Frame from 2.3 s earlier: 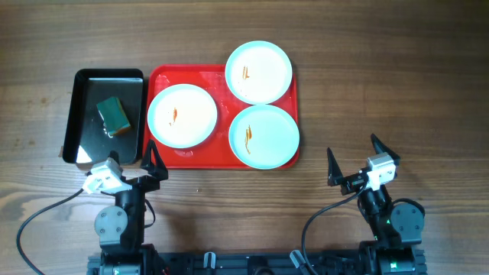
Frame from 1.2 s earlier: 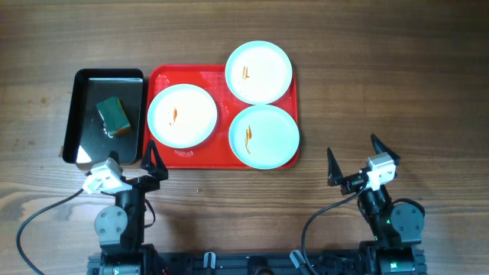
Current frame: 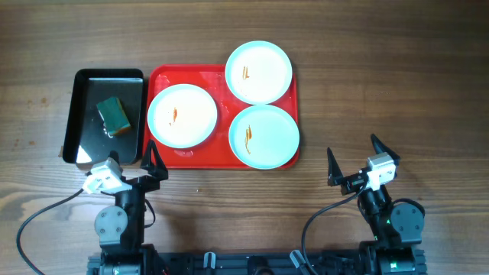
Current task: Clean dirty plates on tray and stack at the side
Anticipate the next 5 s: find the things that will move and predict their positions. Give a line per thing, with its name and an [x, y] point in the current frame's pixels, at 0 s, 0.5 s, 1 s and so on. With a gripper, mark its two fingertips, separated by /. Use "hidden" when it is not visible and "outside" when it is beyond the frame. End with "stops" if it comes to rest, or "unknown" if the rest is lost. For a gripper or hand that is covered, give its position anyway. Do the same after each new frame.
robot's left gripper: [115, 152]/[150, 142] [115, 152]/[150, 142] [115, 152]/[150, 142] [117, 150]/[152, 141] [121, 145]/[158, 141] [115, 145]/[157, 141] [114, 135]/[156, 128] [111, 136]/[153, 125] [131, 126]/[169, 115] [97, 131]/[130, 105] [89, 114]/[116, 94]
robot's right gripper: [329, 148]/[370, 135] [329, 148]/[370, 135] [330, 148]/[370, 135] [332, 147]/[373, 135] [335, 143]/[379, 130] [333, 145]/[377, 130] [338, 141]/[383, 126] [329, 115]/[369, 99] [307, 105]/[337, 93] [281, 76]/[313, 67] [236, 85]/[263, 74]

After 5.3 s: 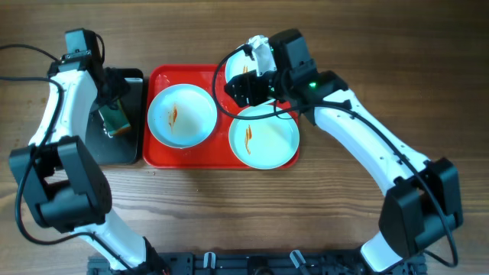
green and yellow sponge: [114, 117] [116, 119] [117, 115] [111, 100] [116, 93] [138, 97] [159, 101] [174, 124] [185, 128] [177, 133] [168, 131]
light blue plate: [182, 116] [182, 116] [182, 116] [182, 116] [182, 116] [182, 116] [182, 123] [186, 121] [185, 123] [179, 126] [179, 126]
robot's left gripper: [94, 108]/[120, 93] [107, 118]/[124, 108] [116, 114]/[116, 114] [97, 85]/[97, 85] [121, 75]/[121, 75] [138, 83]/[138, 83] [159, 86]/[159, 86] [173, 114]/[173, 114] [203, 120]/[203, 120] [168, 116]/[168, 116] [156, 135]/[156, 135]
robot's right gripper: [226, 89]/[248, 80] [225, 93]/[246, 85] [224, 92]/[246, 85] [226, 86]/[240, 85] [217, 103]/[228, 103] [210, 114]/[218, 115] [215, 121]/[216, 121] [219, 118]/[219, 118] [220, 118]/[220, 118] [213, 121]/[213, 121] [212, 120]/[212, 120]

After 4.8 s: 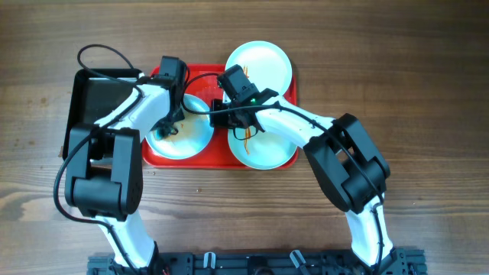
green and yellow sponge: [166, 131] [172, 132] [178, 134] [182, 141] [178, 139] [173, 134] [178, 121] [180, 128] [164, 138] [167, 123] [175, 119]
light blue plate: [179, 126] [181, 127] [182, 128] [183, 132] [181, 127] [180, 121] [181, 117] [181, 125] [178, 131] [181, 118] [183, 116]
robot's left gripper: [156, 123]/[156, 123] [173, 127]/[173, 127] [185, 108]/[185, 108] [177, 135]/[177, 135] [180, 140]/[180, 140] [160, 129]/[160, 129] [170, 105]/[170, 105] [188, 125]/[188, 125] [160, 129]/[160, 129] [164, 112]/[164, 112] [169, 108]/[169, 108]
robot's right gripper: [213, 120]/[213, 120] [217, 116]/[218, 116] [221, 113]/[221, 113] [214, 118]/[214, 118] [213, 119]/[213, 119] [212, 118]/[213, 118] [215, 115]/[215, 115] [214, 117]/[215, 117] [211, 119]/[211, 119] [211, 113]/[215, 113] [215, 115]/[215, 115]

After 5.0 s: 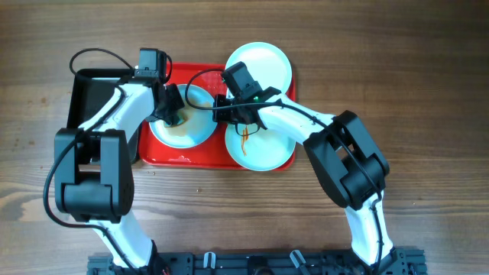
green and yellow sponge: [175, 119] [143, 109] [121, 104] [117, 108] stops
light blue plate: [183, 116] [186, 111] [195, 102] [206, 85] [209, 89] [239, 95] [349, 78] [340, 107] stops
light blue plate: [261, 138] [261, 138] [261, 138] [261, 138] [261, 138] [261, 138] [261, 138] [261, 138] [260, 140] [257, 152] [245, 151]
robot's left gripper: [169, 108]/[169, 108] [149, 82]/[149, 82] [111, 96]/[111, 95] [110, 99]/[111, 99] stops
robot's right gripper: [215, 115]/[215, 115] [215, 116]/[216, 116] [224, 95]/[224, 95] [223, 74]/[223, 74] [223, 70]/[223, 70] [268, 64]/[268, 64] [385, 95]/[385, 95] [362, 126]/[370, 132] [306, 119]/[318, 123] [283, 150]/[292, 152] [278, 149]/[279, 149]

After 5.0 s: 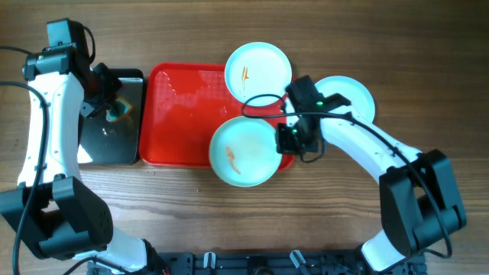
green and yellow sponge: [118, 110] [118, 110] [123, 109] [150, 106] [182, 119] [188, 137] [189, 138] [189, 131] [196, 127] [199, 128] [192, 146]
light blue plate: [245, 151] [223, 138] [204, 127] [200, 126] [198, 125] [197, 131] [199, 125] [195, 119] [194, 120] [190, 128] [189, 131]
robot's left gripper: [111, 100]/[111, 100] [111, 100]/[111, 100] [115, 99]/[115, 99] [143, 96]/[143, 95] [183, 107]/[183, 107] [186, 135]/[186, 135] [192, 122]/[192, 122] [171, 121]/[171, 121] [210, 120]/[210, 120] [190, 119]/[190, 119] [191, 141]/[192, 141]
robot's right gripper: [278, 149]/[279, 149] [236, 126]/[236, 127] [231, 125]/[242, 127] [231, 129]/[231, 129] [230, 129]/[230, 129] [228, 131]/[229, 131] [231, 126]/[231, 126] [224, 127]/[225, 127] [227, 127]/[227, 127] [224, 128]/[224, 128] [222, 128]/[223, 128]

